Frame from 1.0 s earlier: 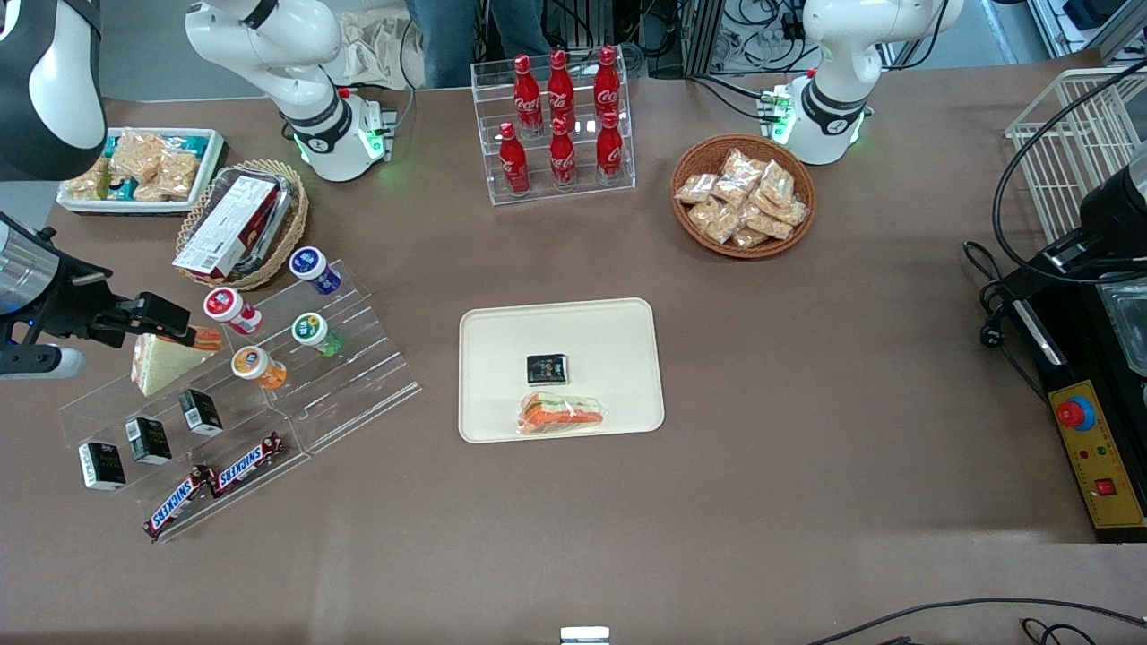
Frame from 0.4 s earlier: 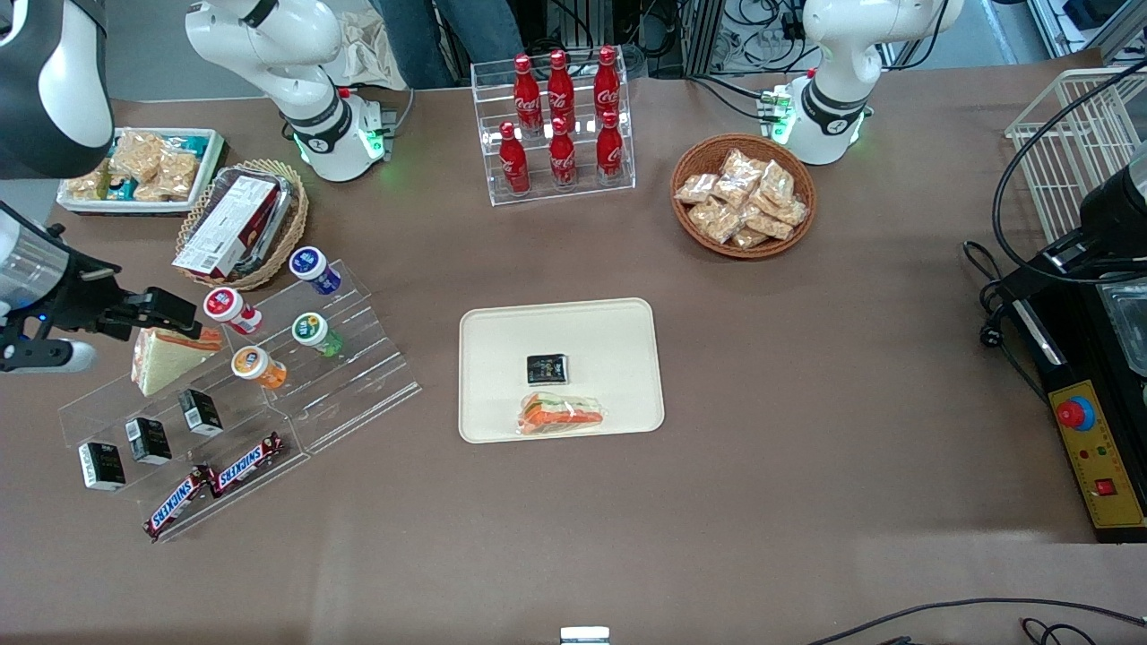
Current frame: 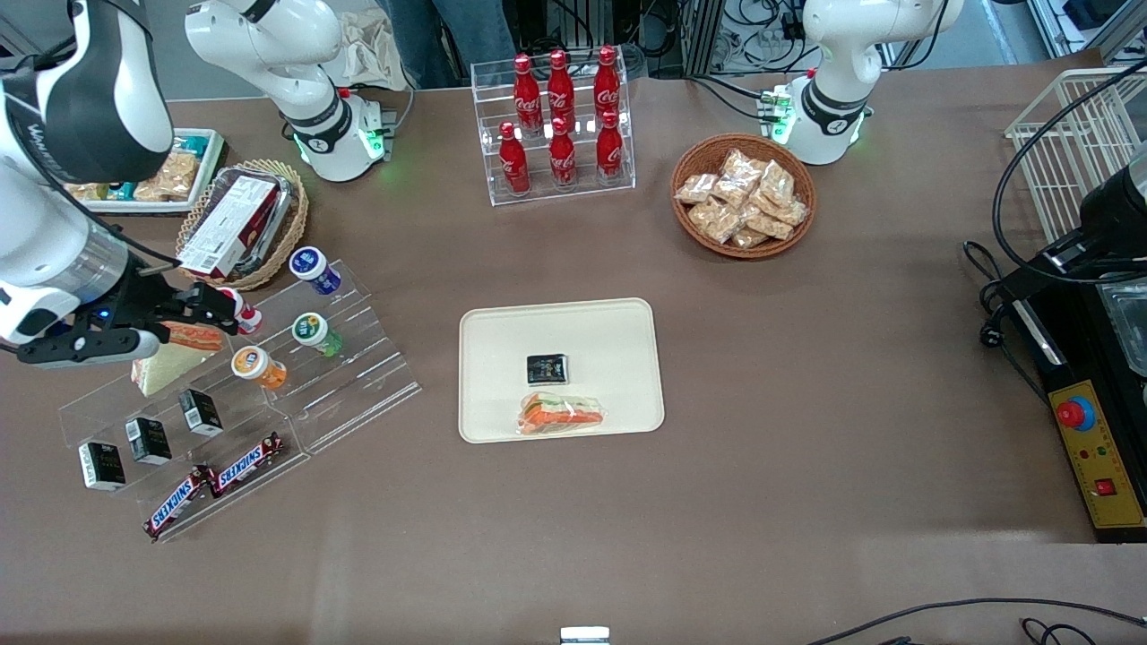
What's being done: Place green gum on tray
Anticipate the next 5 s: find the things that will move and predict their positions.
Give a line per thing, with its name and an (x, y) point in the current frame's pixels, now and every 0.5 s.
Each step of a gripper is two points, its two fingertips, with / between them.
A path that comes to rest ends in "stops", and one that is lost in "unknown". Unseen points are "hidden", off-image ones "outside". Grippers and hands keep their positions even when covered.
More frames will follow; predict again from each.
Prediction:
green gum bottle: (317, 333) (317, 333) (317, 333) (317, 333) (317, 333) (317, 333) (320, 335) (326, 334) (337, 332) (378, 322) (444, 314)
gripper: (173, 337)/(236, 330) (218, 337)/(275, 328) (253, 332)/(307, 321) (270, 332)/(321, 322) (288, 335)/(338, 324) (290, 339)/(338, 328) (301, 339)/(332, 332) (301, 339)/(331, 332) (297, 335)/(329, 328) (350, 319)/(384, 315) (423, 300)/(454, 300)

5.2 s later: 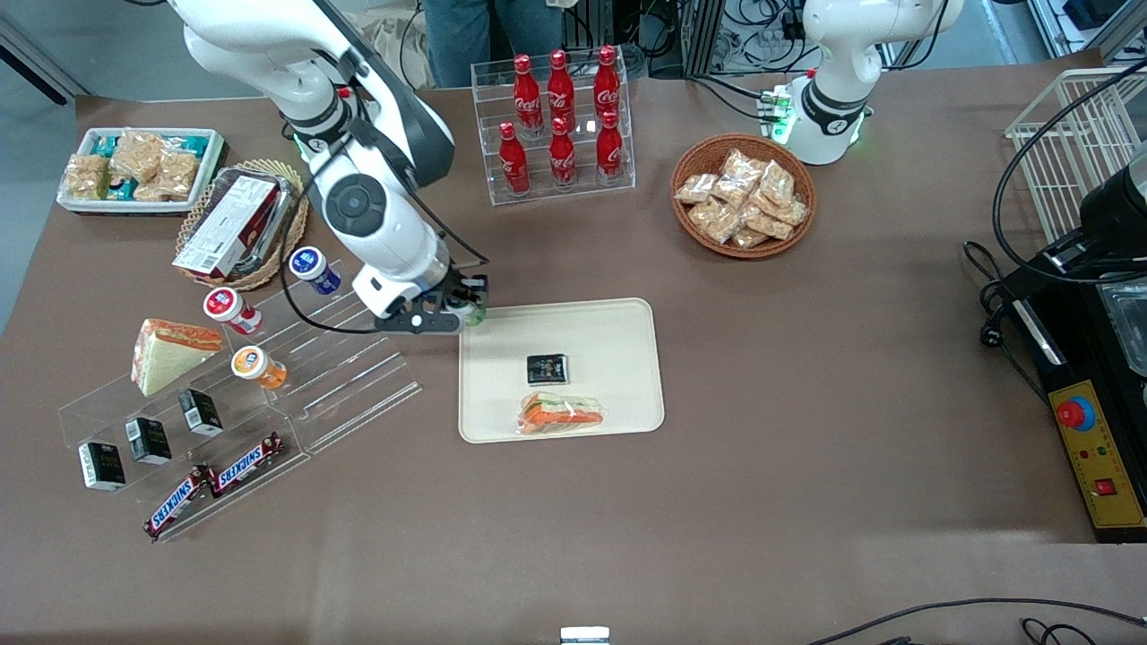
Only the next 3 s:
green gum bottle: (468, 312) (475, 332) stops
gripper: (448, 305)/(479, 305) (457, 333)/(486, 334) (463, 337)/(491, 339) (464, 337)/(494, 339) (457, 342)/(503, 344) (418, 341)/(470, 342) (299, 324)/(360, 325)

